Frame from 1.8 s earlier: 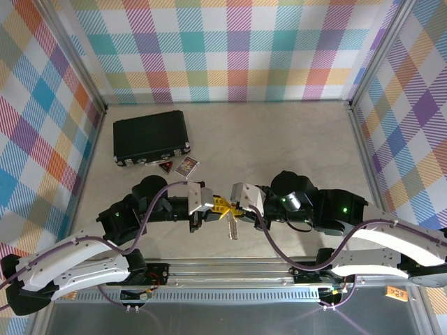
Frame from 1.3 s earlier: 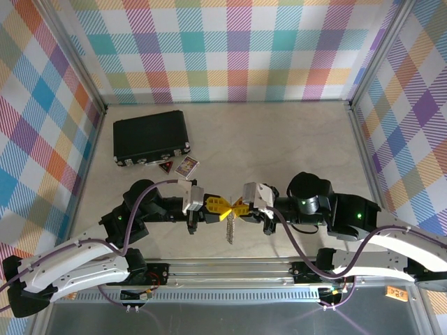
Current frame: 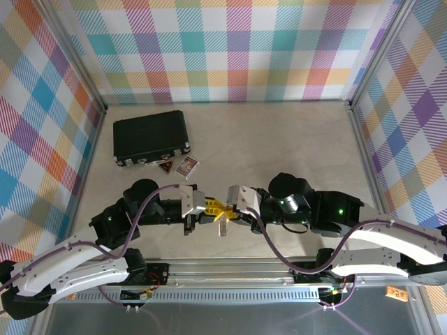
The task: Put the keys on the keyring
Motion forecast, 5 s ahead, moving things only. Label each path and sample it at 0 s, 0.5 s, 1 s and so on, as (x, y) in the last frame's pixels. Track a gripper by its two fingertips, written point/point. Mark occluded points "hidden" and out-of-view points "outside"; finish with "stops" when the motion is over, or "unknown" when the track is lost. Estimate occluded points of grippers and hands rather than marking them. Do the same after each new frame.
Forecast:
robot's right gripper: (226, 213)/(226, 210) (226, 214)/(226, 213) (225, 210)/(225, 210) (227, 210)/(227, 210) (227, 213)/(228, 212) (229, 220)/(230, 209) (231, 222)/(231, 211) (228, 223)/(229, 211) (226, 222)/(227, 211) (229, 218)/(230, 216) (232, 214)/(232, 213)

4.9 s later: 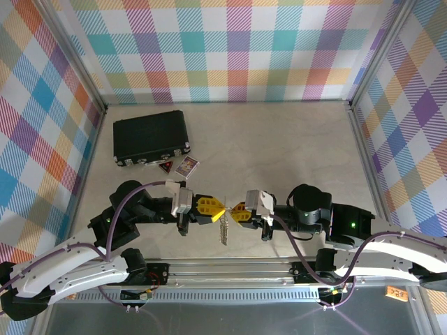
metal plate with keyrings: (224, 222) (224, 220) (224, 218) (224, 217) (227, 218) (228, 222) (227, 223) (228, 226) (229, 230) (230, 223) (232, 216)
key with yellow tag: (221, 213) (221, 212) (221, 210) (221, 210) (223, 211) (225, 214) (224, 217) (225, 219) (226, 222) (226, 224) (226, 227)
robot's left gripper: (224, 208)/(224, 208) (224, 208)/(224, 208) (224, 206)/(224, 206) (223, 204)/(223, 204) (226, 206)/(226, 206) (228, 209)/(228, 209) (227, 211)/(228, 212) (229, 218)/(229, 218) (229, 218)/(229, 218) (229, 213)/(229, 213) (225, 199)/(228, 221)
robot's right gripper: (232, 214)/(232, 214) (232, 211)/(233, 211) (234, 205)/(234, 205) (233, 205)/(233, 205) (233, 207)/(233, 206) (235, 210)/(235, 209) (234, 212)/(234, 212) (235, 218)/(235, 218) (237, 219)/(237, 218) (238, 211)/(238, 211) (239, 201)/(239, 201)

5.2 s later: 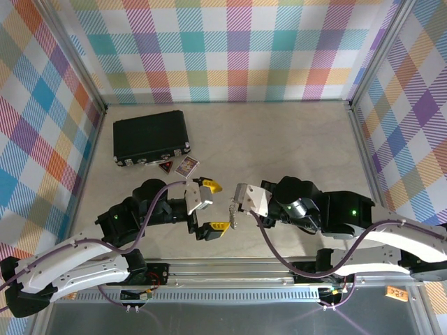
metal plate with keyrings: (233, 213) (234, 208) (242, 185) (239, 169) (237, 162) (234, 169) (235, 181) (240, 193) (243, 201) stops
key with yellow tag: (226, 228) (225, 223) hidden hidden hidden hidden hidden hidden hidden (252, 209) (252, 209)
robot's left gripper: (221, 190)/(229, 222) (216, 187)/(227, 217) (214, 187)/(226, 216) (217, 188)/(229, 216) (216, 188)/(229, 215) (213, 185)/(226, 213) (204, 180)/(220, 206) (206, 178)/(224, 202) (211, 178)/(229, 201) (200, 171)/(223, 187) (174, 165)/(201, 172)
robot's right gripper: (240, 198)/(240, 198) (241, 188)/(241, 188) (247, 171)/(247, 171) (242, 156)/(242, 156) (239, 147)/(239, 147) (237, 159)/(238, 159) (247, 180)/(248, 180) (255, 203)/(256, 203) (259, 213)/(260, 212) (264, 207)/(269, 205) (271, 194)/(287, 188)

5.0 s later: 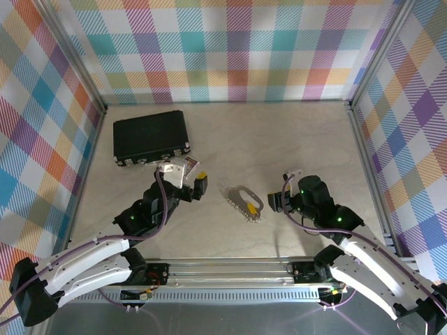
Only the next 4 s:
robot's left gripper: (174, 165)/(201, 172) (152, 167)/(180, 168) (142, 173)/(169, 172) (137, 175)/(163, 172) (137, 170)/(162, 167) (137, 168)/(162, 164) stops
robot's right gripper: (271, 194)/(287, 188) (280, 183)/(305, 178) (293, 174)/(319, 175) (296, 176)/(322, 176) (295, 171)/(320, 171) (291, 166)/(316, 164) (288, 164)/(312, 160) (296, 160)/(321, 159) (298, 161)/(321, 161)

